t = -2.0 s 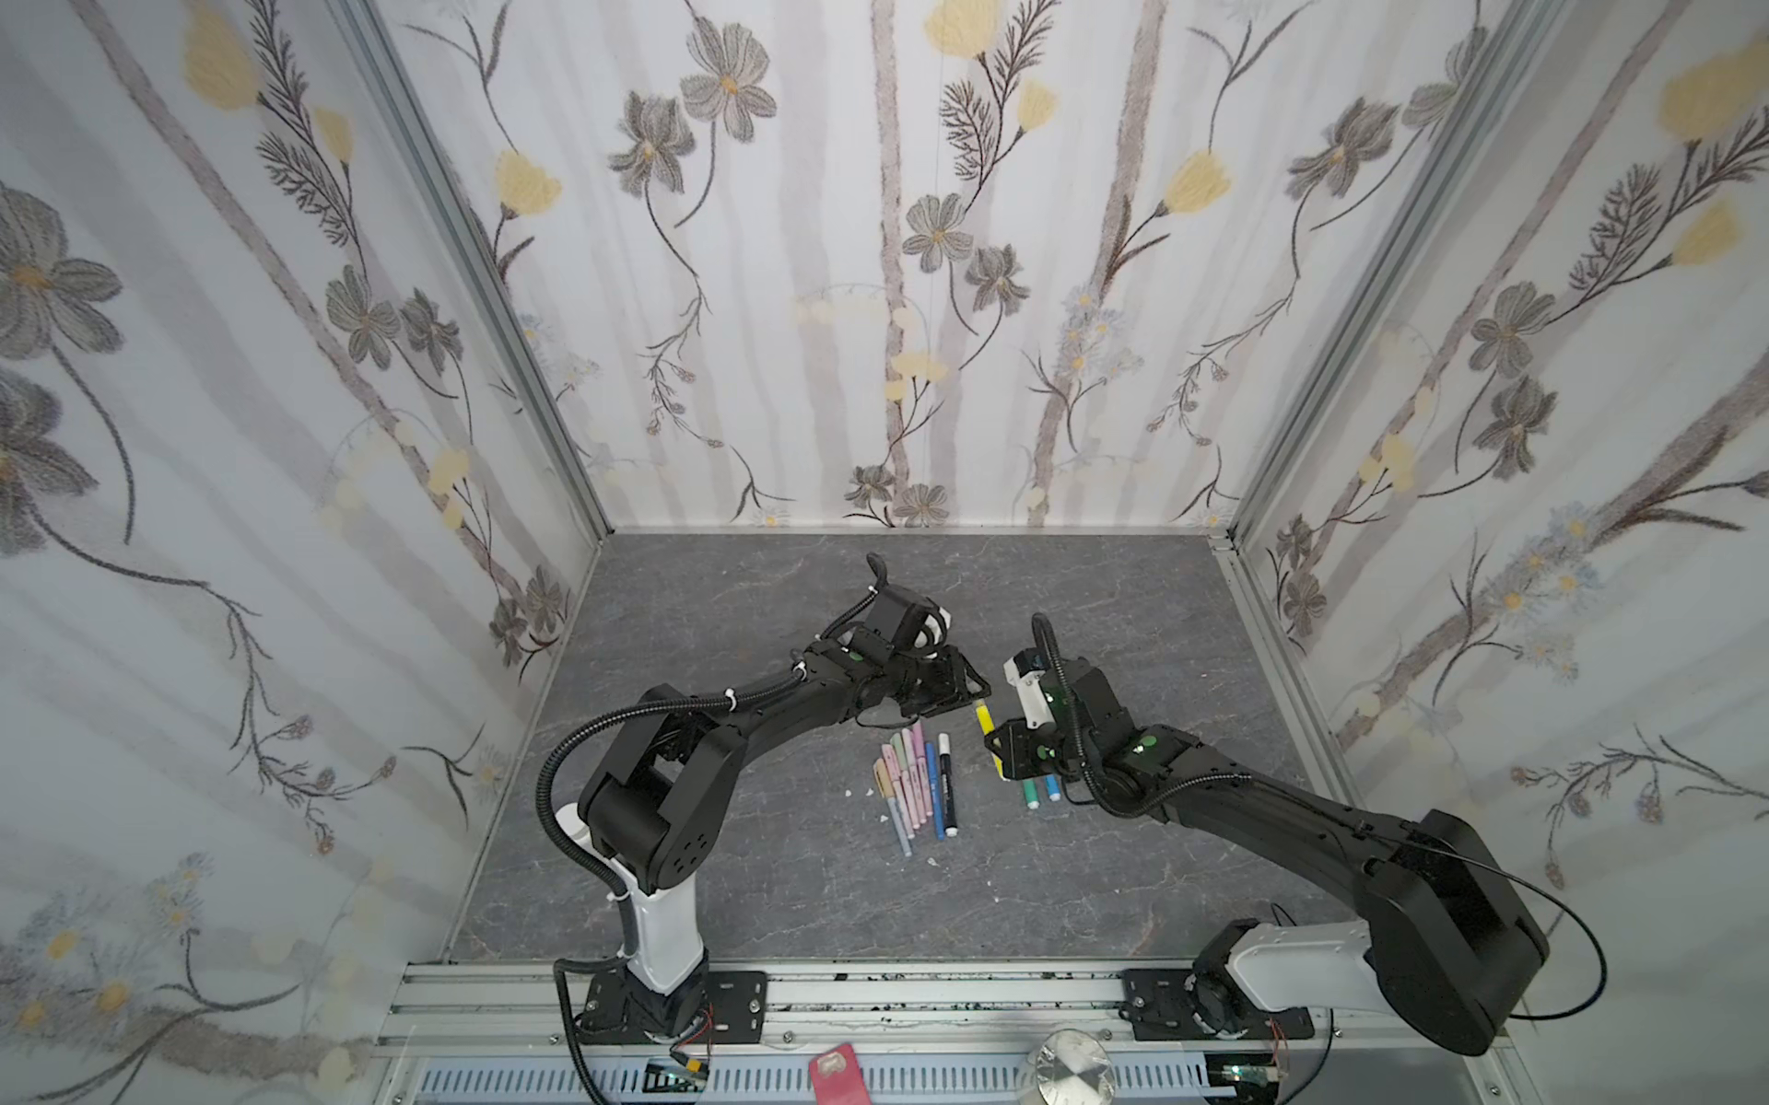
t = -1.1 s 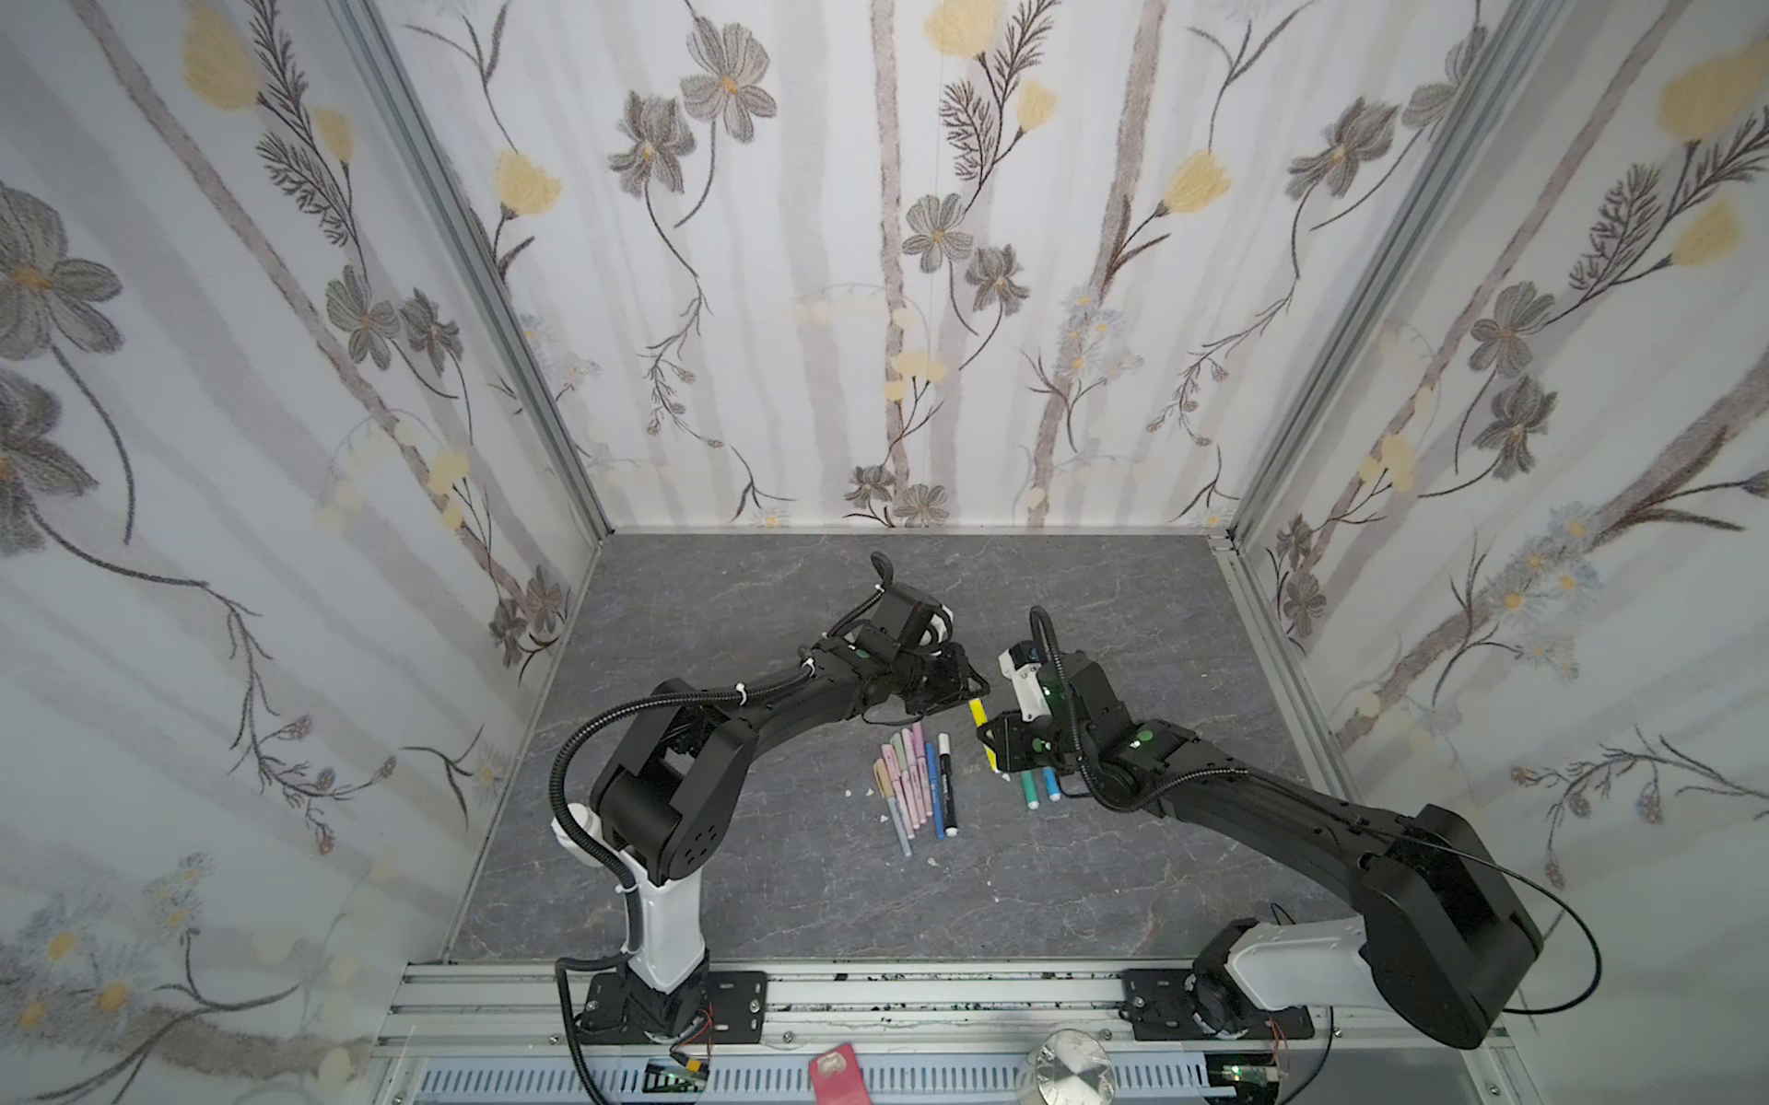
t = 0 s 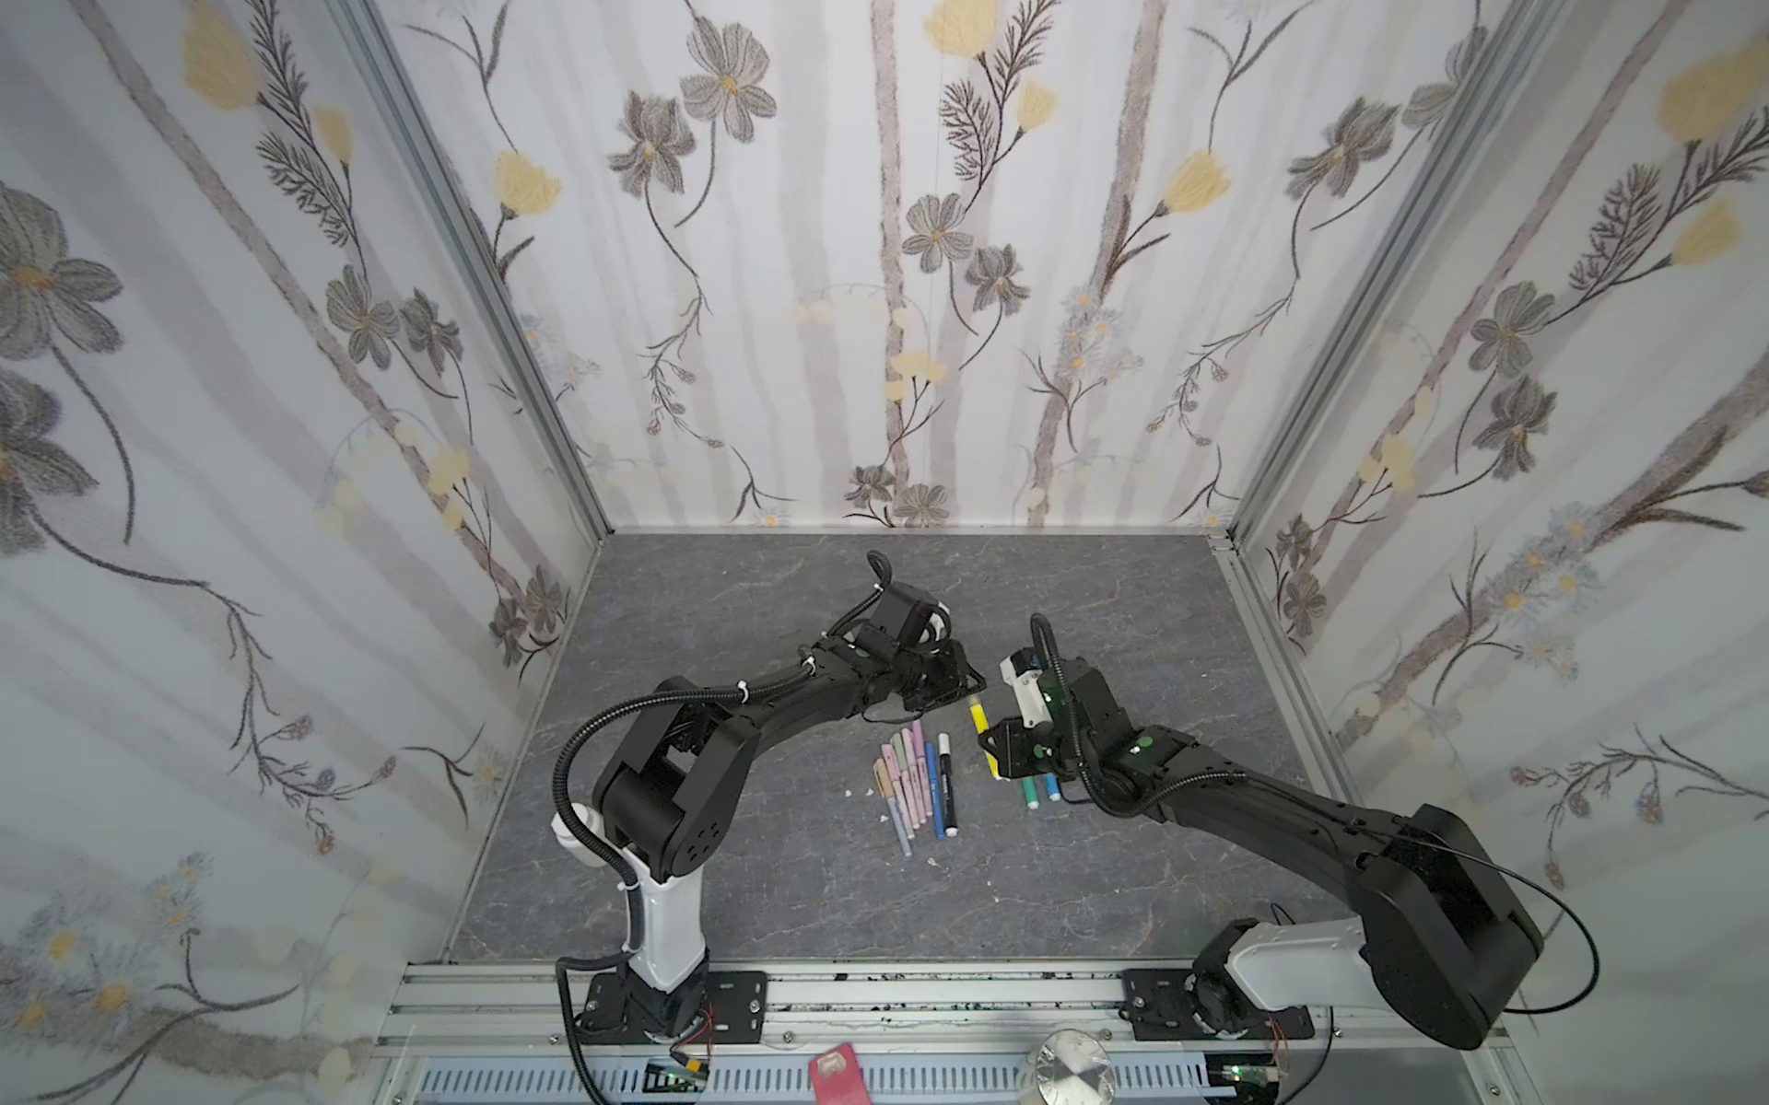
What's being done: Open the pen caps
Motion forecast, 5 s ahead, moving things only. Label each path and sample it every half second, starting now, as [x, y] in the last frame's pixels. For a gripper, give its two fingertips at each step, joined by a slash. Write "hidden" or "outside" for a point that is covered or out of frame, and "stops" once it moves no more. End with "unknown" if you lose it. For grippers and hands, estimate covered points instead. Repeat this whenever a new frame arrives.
yellow highlighter: [987, 735] [987, 735] [987, 738] [990, 735] [988, 735] [988, 736] [990, 738] [994, 754] [999, 778] stops
clear cap: [973, 696] [973, 696] [976, 696] [978, 696] [977, 696] [976, 696] [976, 696] [971, 676] [936, 648] [837, 658] [813, 680]
left gripper: [984, 680]/[978, 691] [987, 680]/[978, 691] [987, 682]/[981, 693] [990, 682]/[984, 693] [988, 684]/[982, 695] [988, 685]/[981, 696] [988, 685]/[981, 695] [981, 665]/[975, 673] [942, 636]/[936, 645] [842, 647]/[837, 655] [818, 669]/[813, 677]
right gripper: [978, 740]/[992, 738] [981, 740]/[995, 738] [981, 743]/[995, 740] [981, 740]/[995, 738] [979, 738]/[993, 736] [977, 736]/[992, 733] [974, 733]/[991, 731] [977, 750]/[994, 747] [982, 775]/[999, 772] stops

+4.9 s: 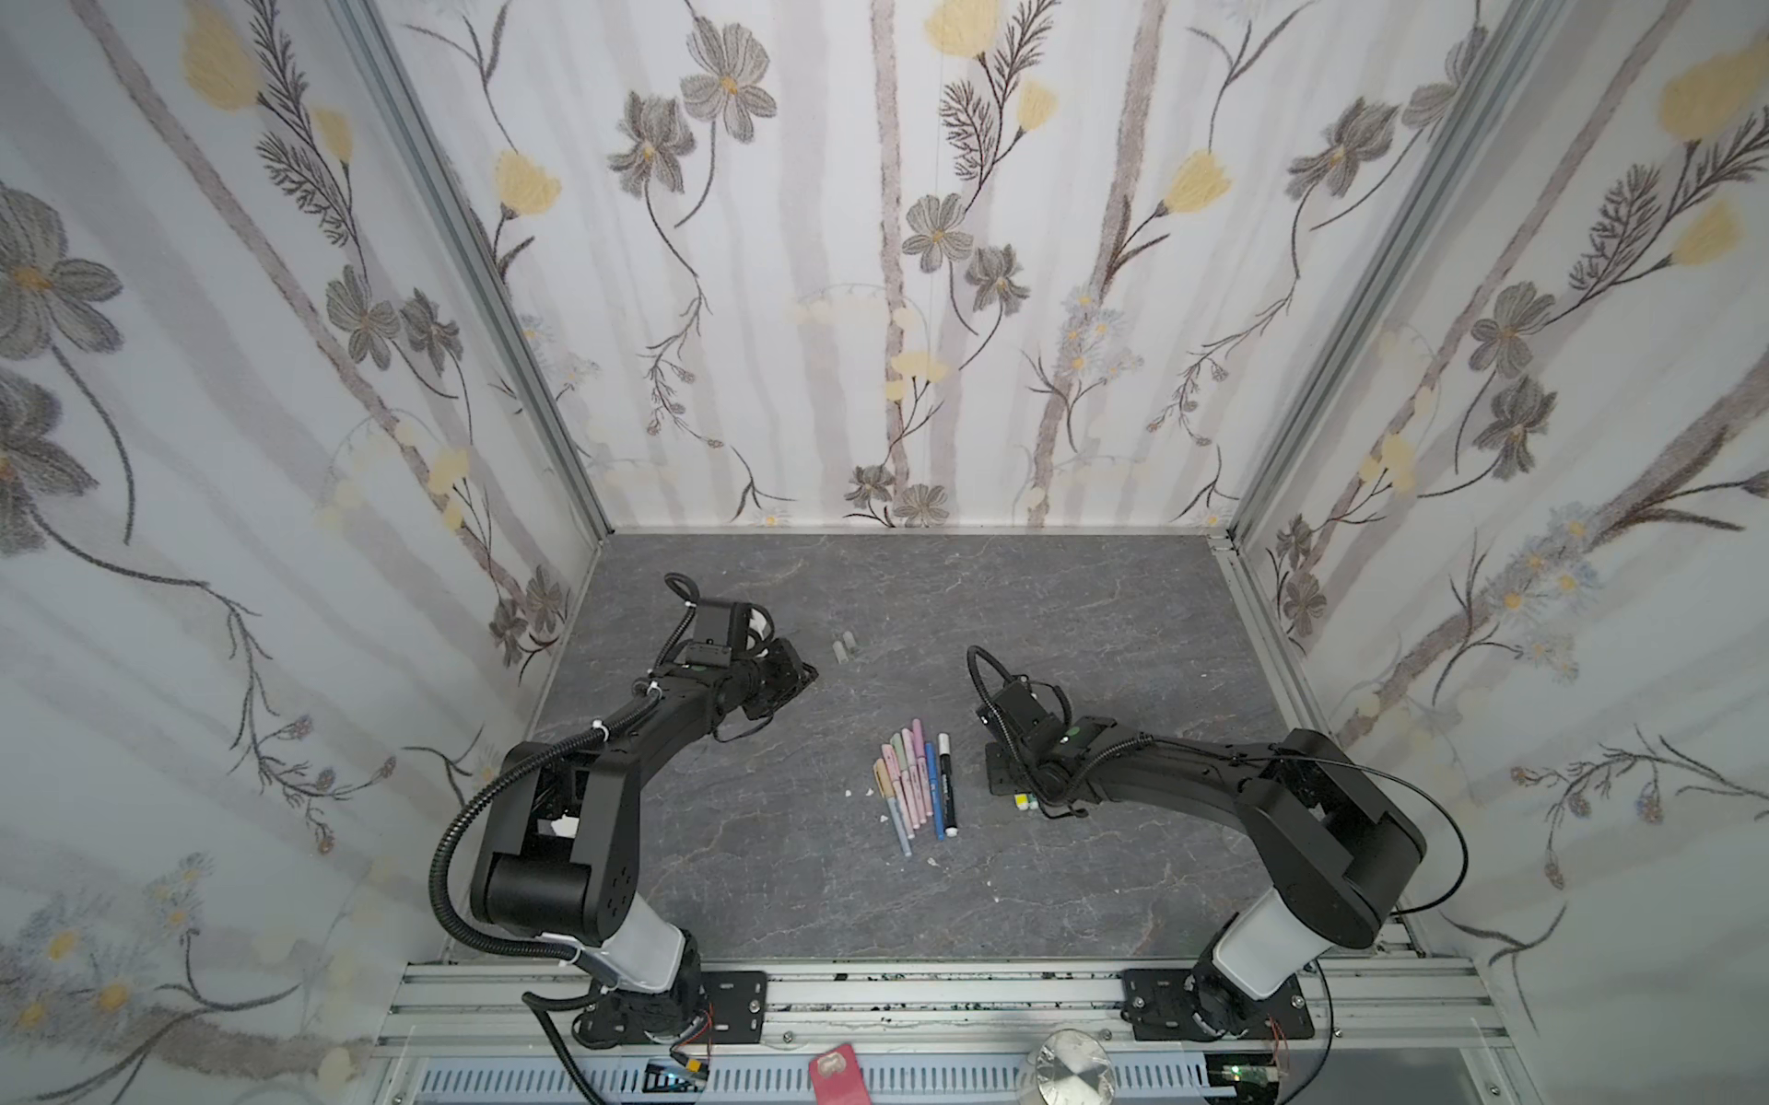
left gripper: [818, 669]/[813, 677] [819, 669]/[813, 677] [822, 671]/[816, 680] [825, 671]/[820, 680] [829, 660]/[824, 669] [832, 656]/[826, 664] [834, 653]/[826, 663] [837, 639]/[829, 652] stops
right gripper: [995, 773]/[1012, 771] [992, 774]/[1012, 771] [990, 773]/[1014, 771] [990, 760]/[1014, 757] [992, 757]/[1017, 754] [995, 764]/[1020, 761] [991, 772]/[1015, 769] [959, 787]/[983, 784] [945, 794]/[968, 791] stops

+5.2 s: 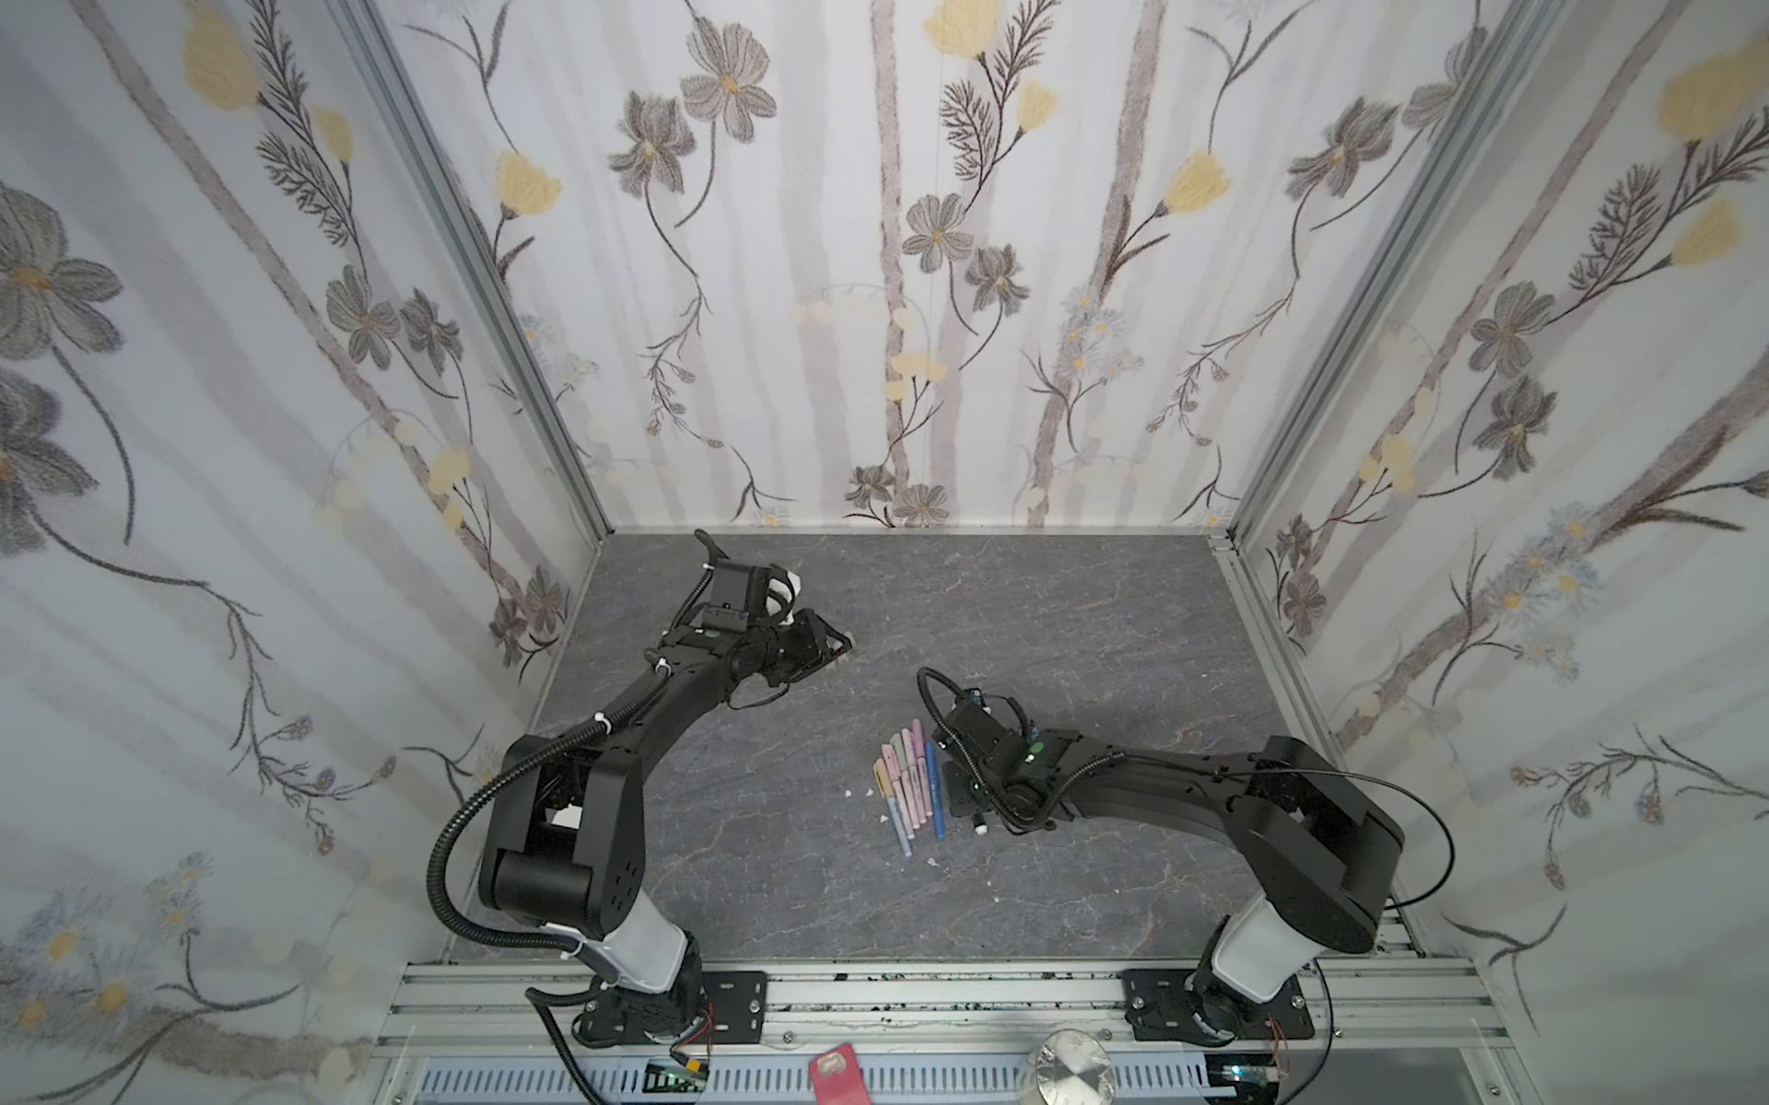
black marker: [965, 782] [976, 743] [980, 738] [979, 738] [976, 738] [976, 737] [976, 735] [978, 740] [981, 785] [992, 776] [994, 772]
white cap: [945, 732] [961, 695] [967, 692] [968, 693] [965, 693] [965, 693] [965, 691] [970, 691] [951, 652] [837, 652] [810, 682]
left gripper: [851, 638]/[840, 655] [918, 668]/[907, 685] [962, 675]/[952, 692] [973, 680]/[965, 696] [977, 686]/[970, 698] [976, 687]/[970, 695] [976, 685]/[970, 693] [981, 685]/[976, 693] [959, 644]/[954, 652] [843, 644]/[837, 652] [816, 673]/[810, 682]
right gripper: [954, 785]/[967, 782] [967, 745]/[981, 743] [970, 738]/[984, 735] [968, 738]/[982, 735] [965, 738]/[978, 735] [963, 737]/[978, 734] [959, 735]/[976, 732] [965, 738]/[978, 735] [967, 782]/[984, 779] stops

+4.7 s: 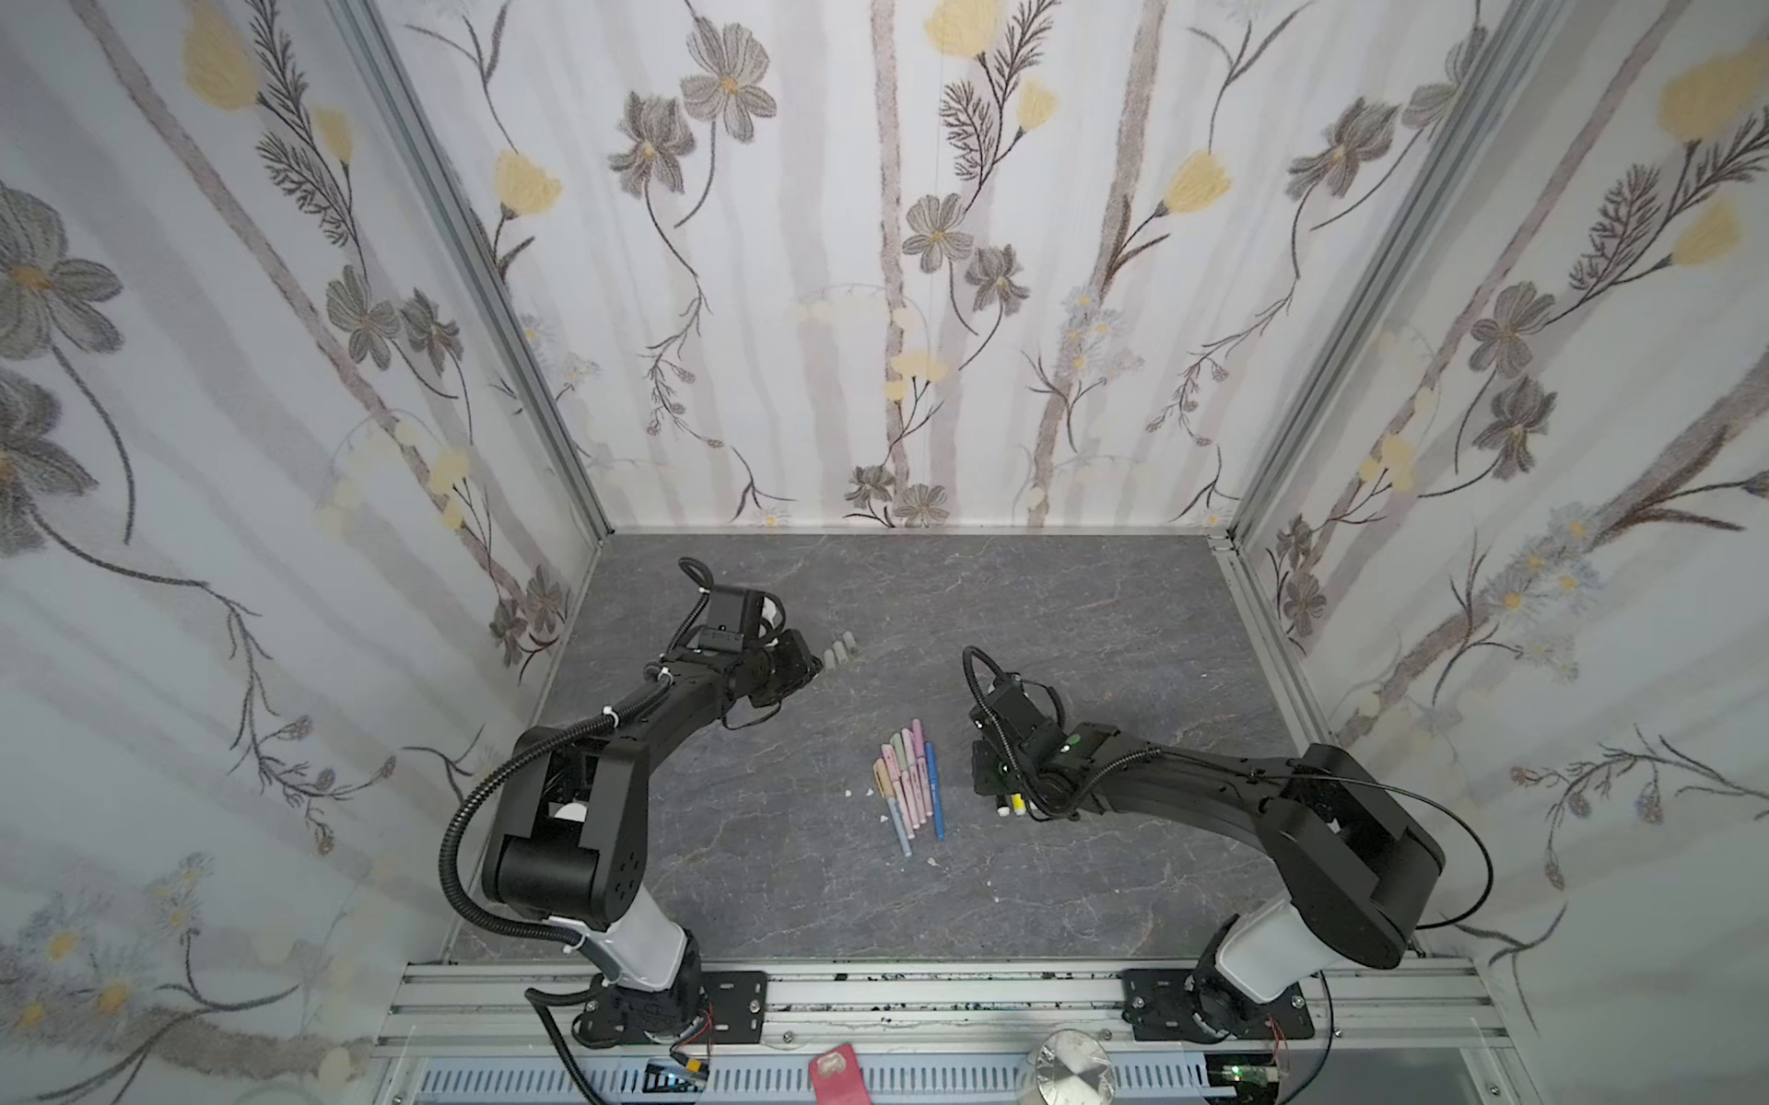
right gripper: [978, 776]/[995, 773] [978, 782]/[995, 779] [978, 787]/[998, 785] [976, 787]/[1000, 785] [976, 779]/[1001, 776] [976, 776]/[1001, 773] [951, 782]/[976, 779] [938, 790]/[963, 787] [926, 798]/[951, 796] [932, 804]/[945, 801] [937, 812]/[951, 809]

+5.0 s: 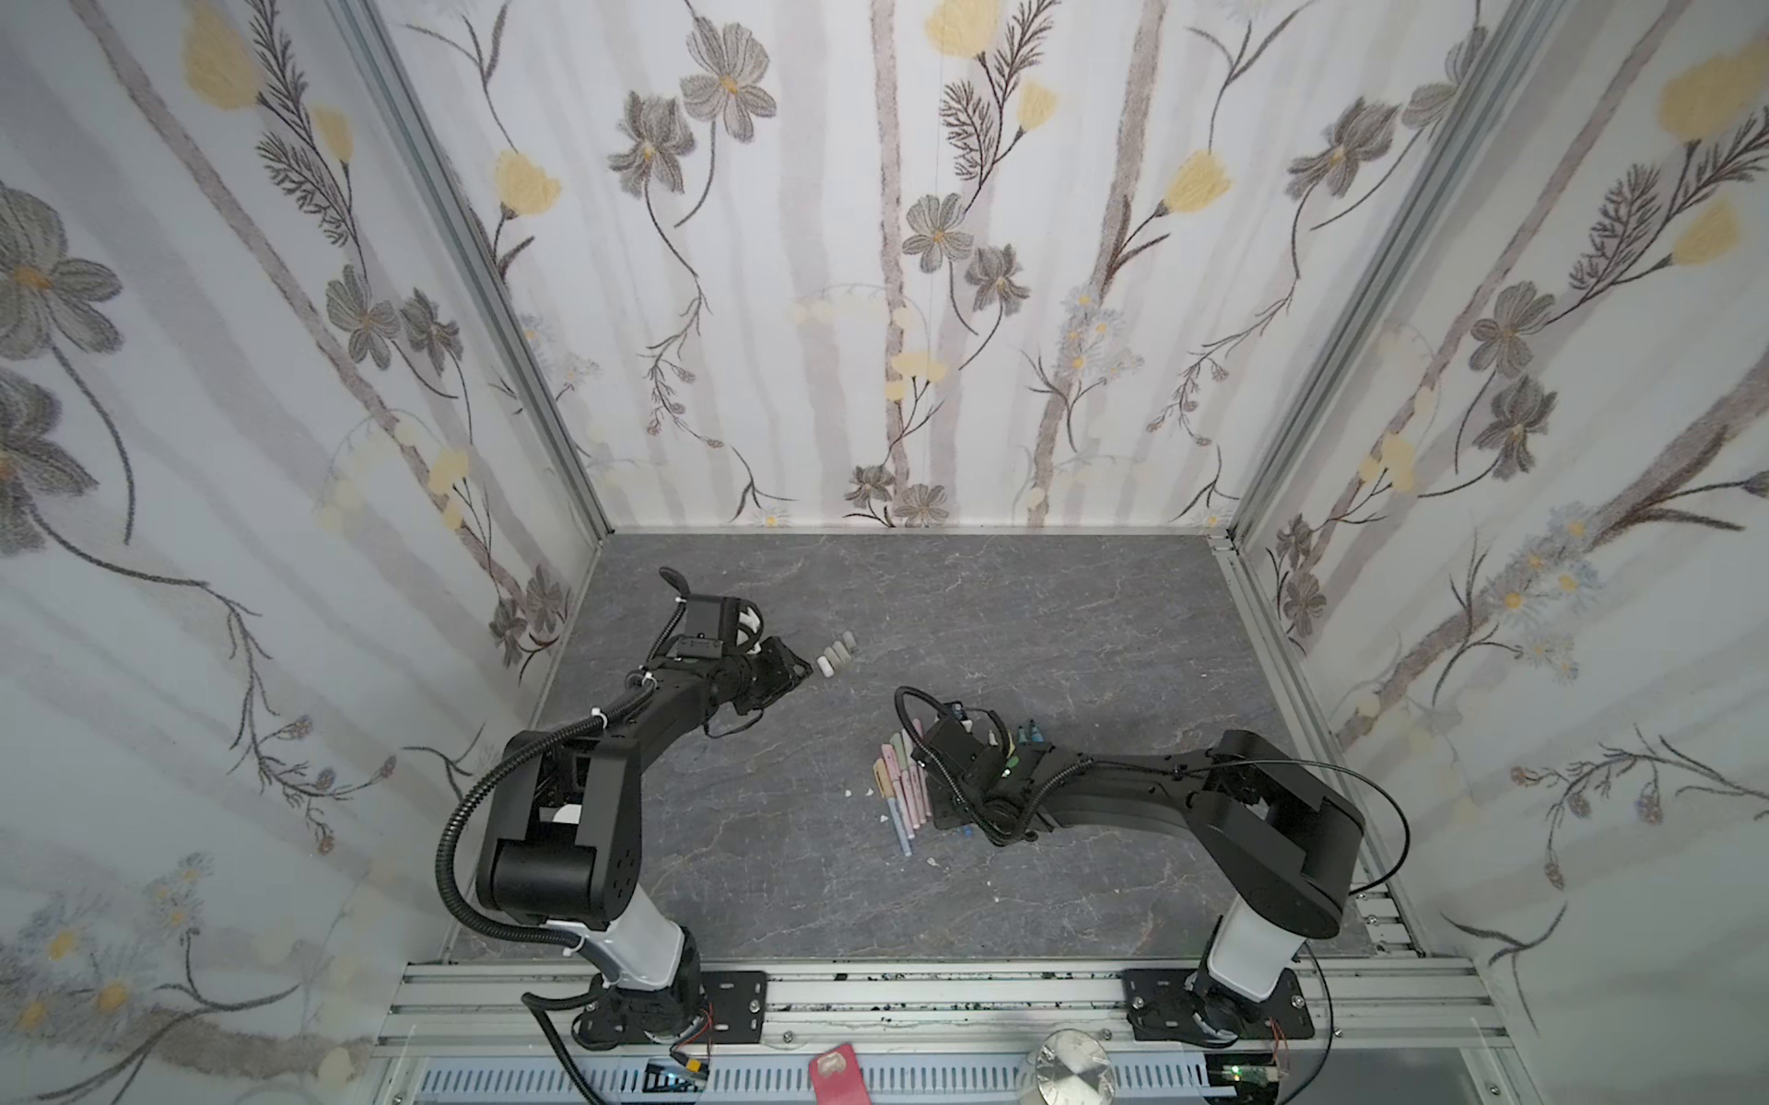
blue cap: hidden [965, 724] [971, 712] [976, 699] [974, 698] [971, 699] [969, 697] [959, 680] [908, 662] [836, 669] [819, 692]
left gripper: [813, 663]/[802, 677] [878, 669]/[867, 683] [952, 685]/[941, 698] [986, 692]/[975, 706] [985, 691]/[976, 703] [981, 691]/[974, 700] [977, 691]/[971, 699] [967, 670]/[962, 678] [915, 650]/[909, 659] [842, 661]/[836, 669] [825, 684]/[819, 692]
right gripper: [937, 812]/[951, 809] [963, 777]/[976, 774] [976, 748]/[990, 745] [977, 733]/[991, 730] [976, 731]/[990, 728] [972, 732]/[986, 729] [970, 732]/[984, 729] [969, 756]/[983, 753] [973, 783]/[987, 781] stops

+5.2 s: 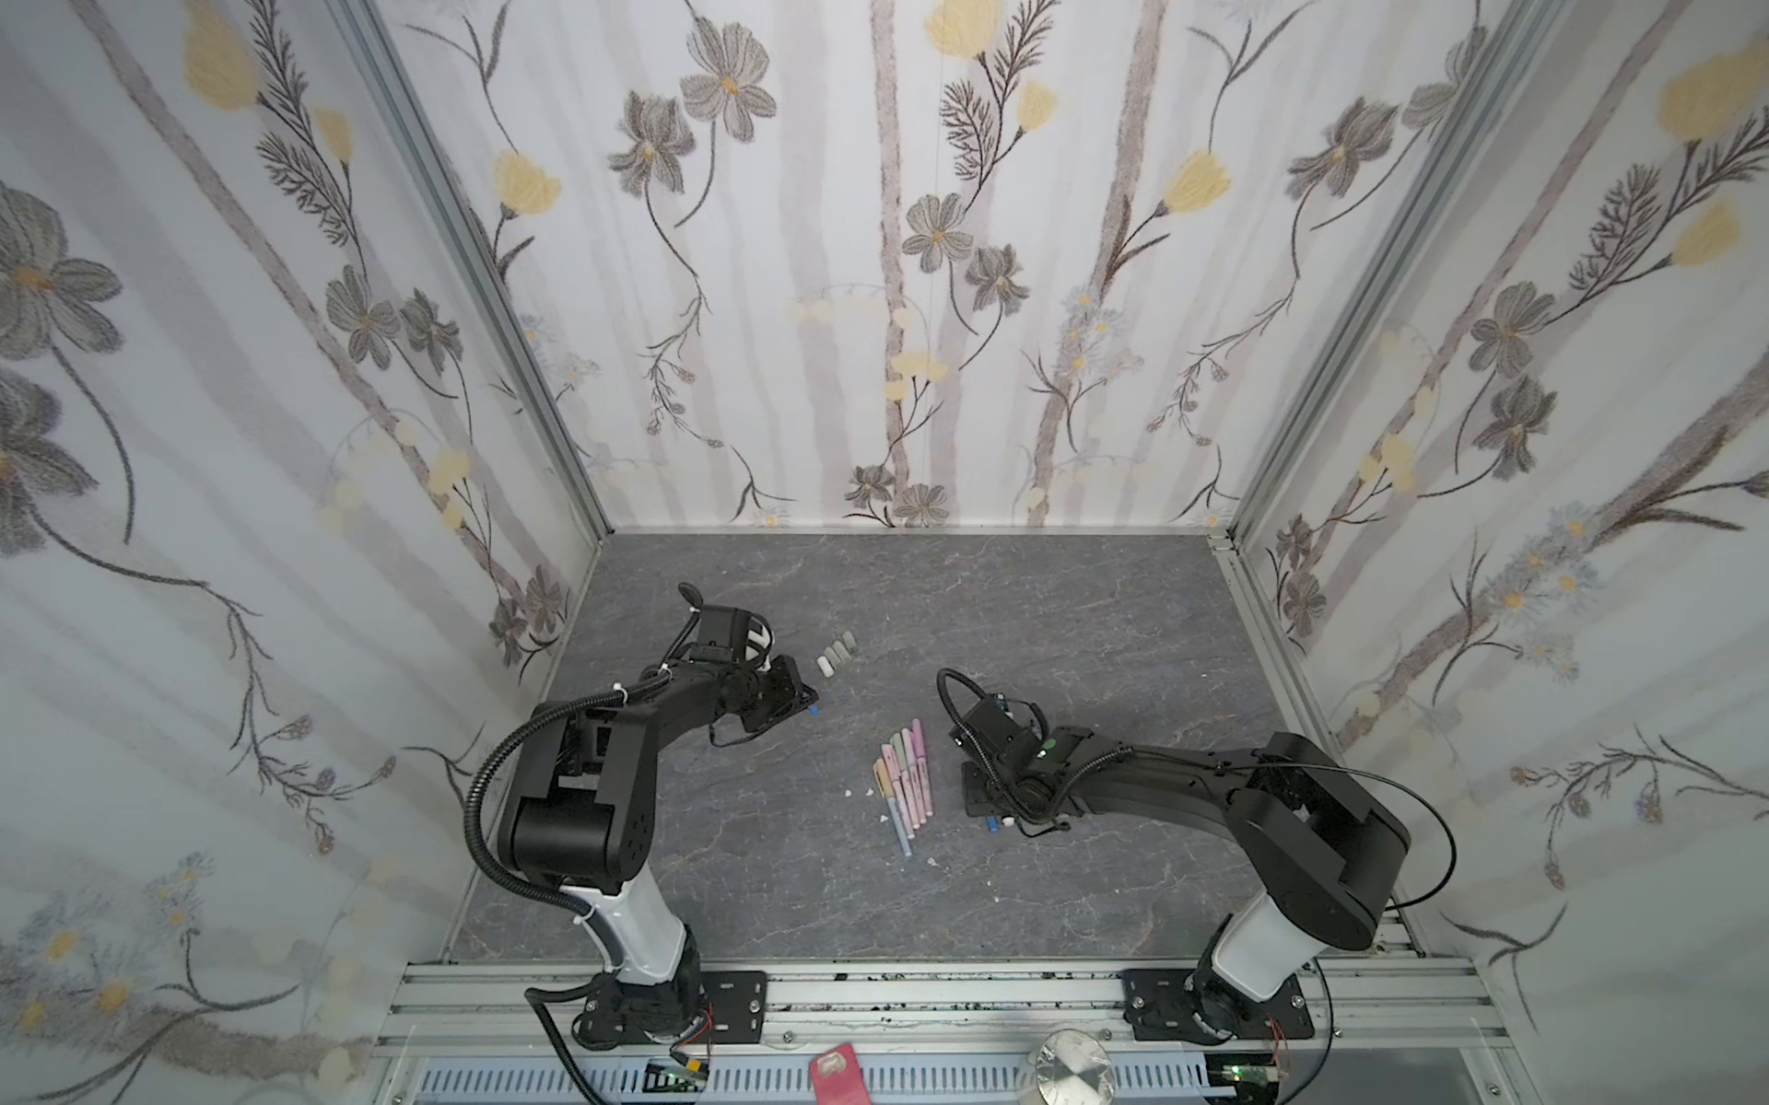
pink pen: [923, 768] [923, 768] [923, 768] [923, 768] [923, 768] [926, 765] hidden [955, 739] stops
left gripper: [818, 693]/[813, 702] [821, 680]/[815, 688] [825, 670]/[820, 678] [822, 660]/[812, 672] [810, 651]/[799, 665] [808, 651]/[797, 665] [821, 652]/[810, 666] [882, 668]/[871, 684] [951, 691]/[940, 707] [957, 695]/[950, 707] [963, 696]/[956, 705]
right gripper: [970, 798]/[990, 796] [970, 794]/[994, 791] [946, 784]/[971, 781] [922, 784]/[947, 781] [915, 791]/[938, 788] [921, 793]/[935, 790] [929, 787]/[943, 785] [954, 763]/[968, 760] [956, 751]/[970, 749] stops

